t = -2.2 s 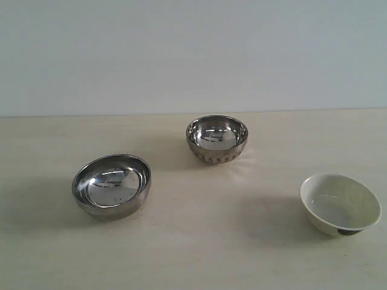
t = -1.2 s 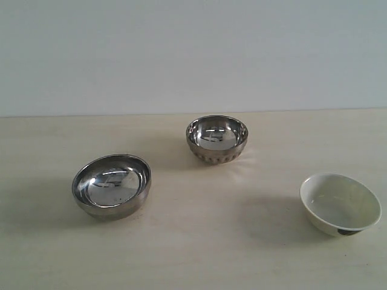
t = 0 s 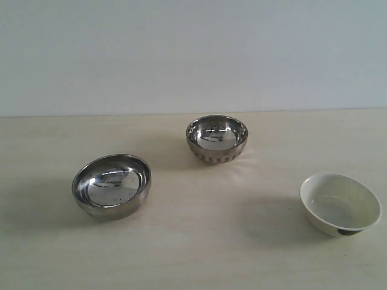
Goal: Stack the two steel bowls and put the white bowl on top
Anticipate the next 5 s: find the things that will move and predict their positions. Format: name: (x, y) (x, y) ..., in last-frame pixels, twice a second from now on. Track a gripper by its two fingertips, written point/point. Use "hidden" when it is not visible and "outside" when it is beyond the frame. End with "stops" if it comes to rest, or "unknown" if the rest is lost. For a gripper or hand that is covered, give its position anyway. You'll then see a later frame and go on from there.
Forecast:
smooth steel bowl: (112, 187) (112, 187) (112, 187) (112, 187) (112, 187) (108, 190) (112, 164) (186, 185) (212, 205) stops
robot's right gripper: outside (266, 82)/(307, 93) (114, 160)/(157, 159) (119, 180)/(156, 181) (125, 192)/(150, 192) (135, 189)/(140, 189) (140, 156)/(145, 156) (227, 181)/(231, 181) (234, 197)/(239, 197) (235, 199)/(240, 199) (233, 203)/(242, 202)

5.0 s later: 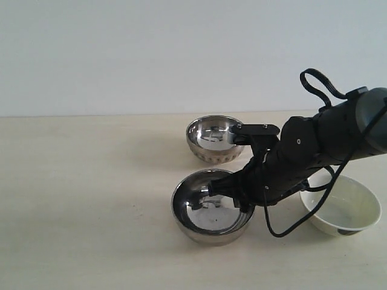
dimpled steel bowl: (217, 140) (217, 140) (217, 140) (217, 140) (217, 140) (219, 138) (220, 119) (229, 90) (221, 120) (214, 164) (212, 182)
robot's right gripper: (233, 203)/(242, 202) (222, 189)/(244, 188) (230, 137)/(251, 139) (232, 121)/(263, 126) (228, 136)/(255, 140) (235, 141)/(246, 143) (235, 110)/(246, 112) (240, 67)/(252, 70) (241, 100)/(255, 104) (235, 151)/(249, 152) (228, 170)/(242, 171)

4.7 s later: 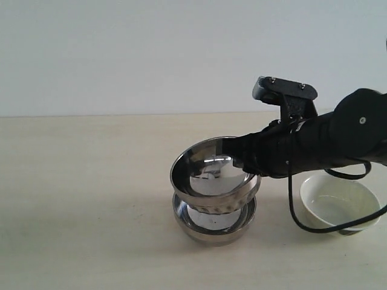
dimpled steel bowl: (215, 175) (210, 187) (212, 189) (216, 199) (216, 204) (212, 203) (212, 203) (212, 204) (217, 202) stops
robot's right gripper: (235, 159)/(249, 161) (228, 169)/(242, 170) (229, 172)/(243, 172) (230, 179)/(243, 178) (217, 171)/(240, 170) (212, 141)/(223, 139) (227, 167)/(227, 167) (240, 188)/(240, 188) (239, 197)/(239, 197) (237, 163)/(237, 163) (221, 209)/(221, 209)

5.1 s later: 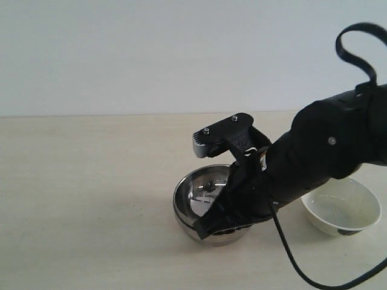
white ceramic bowl: (340, 205) (340, 205) (340, 205) (340, 205) (340, 205) (340, 205) (340, 205) (340, 205) (337, 204) (327, 185) (273, 137)
robot's right gripper: (222, 216)/(222, 216) (217, 201)/(217, 201) (253, 184)/(253, 184) (250, 186)/(250, 186) (270, 152)/(270, 152) (365, 163)/outside (386, 192)/outside (360, 189)/outside (350, 208)/(364, 211) (351, 190)/(351, 190) (291, 143)/(291, 144)

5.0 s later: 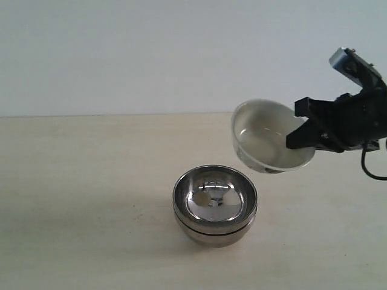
white ceramic bowl: (273, 137) (230, 159) (213, 177) (213, 185) (210, 187) (220, 184) (217, 188) (217, 191) (218, 196) stops
robot's right gripper: (291, 143)/(291, 144) (235, 157)/(235, 157) (233, 179)/(233, 179) (233, 182)/(233, 182) (230, 185)/(230, 185) (241, 181)/(241, 181) (228, 181)/(228, 181) (239, 184)/(239, 184) (232, 185)/(245, 183) (222, 161)/(236, 159) (230, 158)/(232, 158)

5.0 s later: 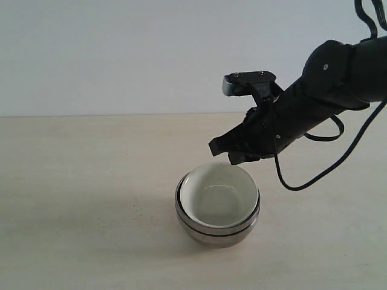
smooth steel bowl: (218, 210) (218, 210) (218, 210) (218, 209) (221, 209) (224, 210) stops
dimpled steel bowl: (218, 202) (218, 202) (218, 202) (218, 201) (221, 200) (224, 201) stops
robot's right gripper: (230, 158)/(232, 158) (232, 164)/(232, 164) (231, 149)/(231, 149) (231, 159)/(231, 159) (217, 160)/(218, 160) (226, 79)/(226, 79) (311, 2)/(311, 2) outside stops

